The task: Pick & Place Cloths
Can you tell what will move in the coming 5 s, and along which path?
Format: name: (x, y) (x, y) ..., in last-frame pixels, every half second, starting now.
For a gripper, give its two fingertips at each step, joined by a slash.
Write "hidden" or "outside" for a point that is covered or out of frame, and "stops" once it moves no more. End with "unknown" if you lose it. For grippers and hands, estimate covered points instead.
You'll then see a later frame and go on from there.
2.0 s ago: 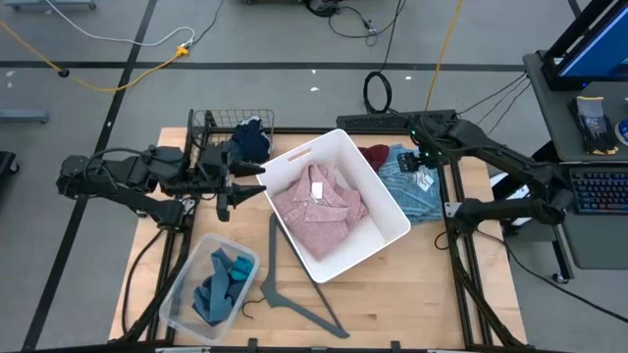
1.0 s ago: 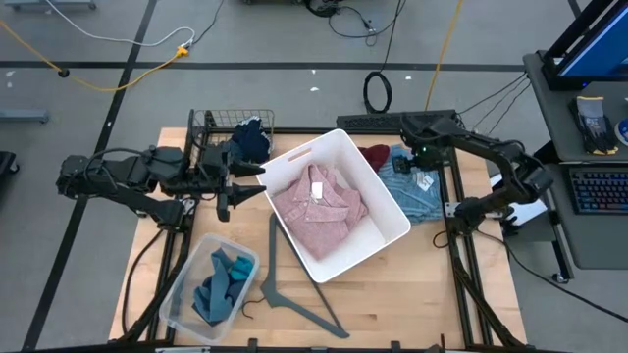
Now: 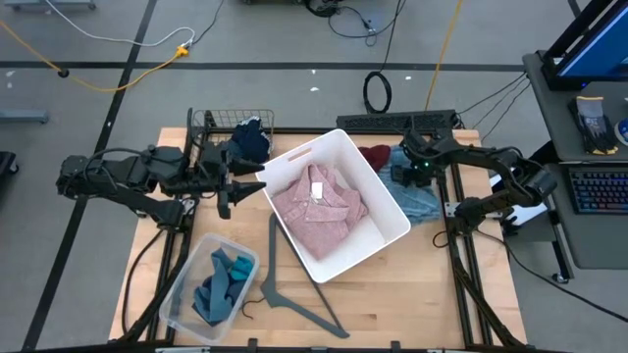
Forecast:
blue striped garment: (408, 184) (408, 182) (405, 163) (409, 148) (414, 126) (420, 114) (432, 149) (443, 180) (389, 167) (336, 171) (331, 188)
robot's right gripper: (413, 197)/(420, 198) (412, 182)/(414, 182) (414, 162)/(415, 162) (416, 153)/(418, 153) (424, 128)/(425, 129) (428, 117)/(428, 116) (429, 147)/(427, 145) (433, 172)/(430, 170) (383, 156)/(381, 155) (349, 164)/(349, 163) (338, 184)/(339, 184)

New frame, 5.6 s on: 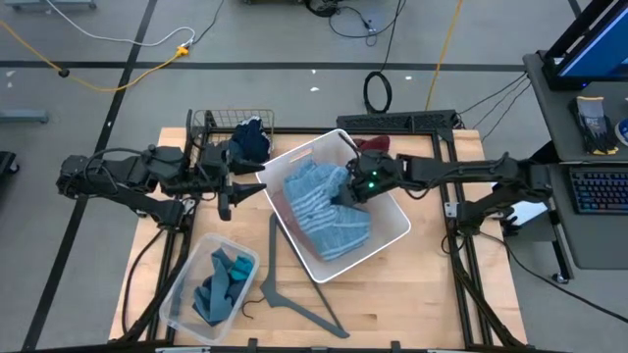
robot's left gripper: (265, 167)/(266, 184) (265, 167)/(266, 184) (265, 167)/(266, 184) (265, 167)/(266, 184) (262, 155)/(266, 171) (259, 147)/(265, 162) (256, 142)/(263, 156) stops
robot's right gripper: (332, 201)/(333, 201) (328, 204)/(330, 204) (325, 203)/(330, 202) (332, 159)/(334, 156) (376, 114)/(376, 113) (384, 117)/(385, 117) (377, 129)/(382, 127) (376, 144)/(387, 142) (381, 146)/(393, 143) (380, 145)/(393, 143) (379, 152)/(391, 151)

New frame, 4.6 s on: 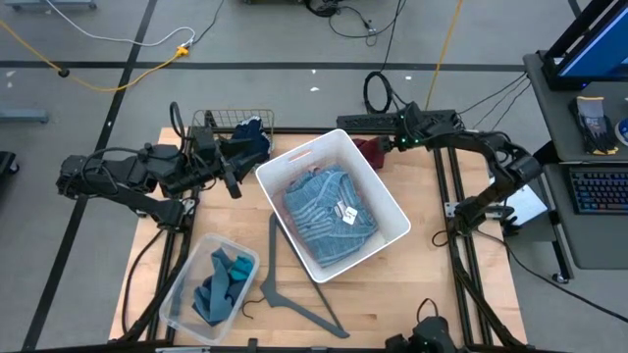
maroon cloth: (370, 152) (370, 152) (371, 152) (373, 149) (379, 138) (385, 128) (386, 119) (385, 102) (358, 104) (359, 112) (353, 119)
robot's left gripper: (254, 140)/(262, 153) (254, 140)/(262, 153) (254, 140)/(262, 153) (254, 140)/(262, 153) (254, 139)/(262, 152) (273, 139)/(280, 153) (284, 128)/(292, 142) (300, 119)/(306, 136) (329, 107)/(340, 131) (347, 96)/(359, 120) (354, 93)/(365, 117)
robot's right gripper: (379, 145)/(392, 143) (379, 152)/(391, 150) (381, 149)/(384, 148) (383, 144)/(383, 144) (394, 122)/(394, 122) (400, 110)/(400, 110) (407, 87)/(407, 87) (408, 58)/(408, 58) (381, 61)/(381, 61) (376, 69)/(376, 69) (353, 91)/(353, 91)

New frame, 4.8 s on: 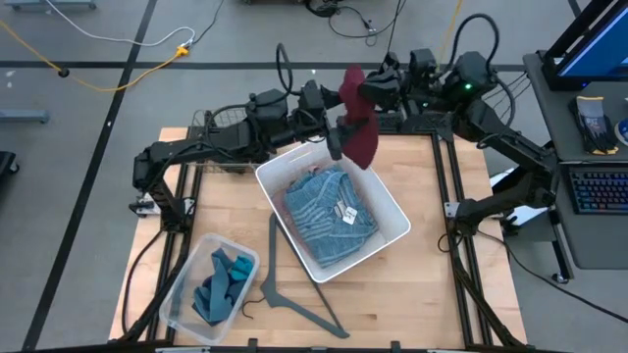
maroon cloth: (359, 117) (339, 124) (327, 128) (278, 111) (246, 105) (238, 117) (230, 129) (224, 138) (221, 141) (219, 141) (216, 142)
robot's left gripper: (354, 94)/(366, 119) (357, 105)/(360, 111) (341, 114)/(341, 115) (286, 89)/(286, 89) (240, 69)/(240, 69) (227, 78)/(227, 78) (226, 92)/(226, 92) (226, 115)/(226, 115) (214, 129)/(214, 129) (212, 129)/(218, 131) (215, 115)/(228, 119)
robot's right gripper: (356, 84)/(356, 84) (350, 98)/(350, 98) (356, 107)/(356, 105) (368, 119)/(367, 110) (386, 122)/(387, 113) (395, 124)/(396, 115) stops

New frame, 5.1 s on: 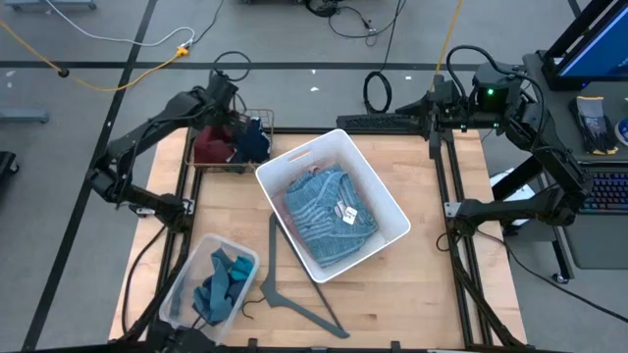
robot's left gripper: (220, 115)/(231, 119) (223, 135)/(224, 135) (221, 146)/(222, 146) (243, 120)/(243, 120) (257, 142)/(257, 142) (258, 165)/(258, 165) (243, 189)/(243, 189) (246, 203)/(246, 204) (246, 203)/(246, 204) (244, 208)/(244, 209) (244, 213)/(243, 214)
robot's right gripper: (394, 122)/(395, 114) (394, 122)/(395, 114) (394, 123)/(395, 114) (401, 134)/(402, 126) (416, 146)/(417, 139) (411, 156)/(413, 149) (413, 157)/(415, 151) (413, 159)/(415, 153) (413, 159)/(415, 153) (411, 159)/(413, 154) (420, 166)/(422, 161)

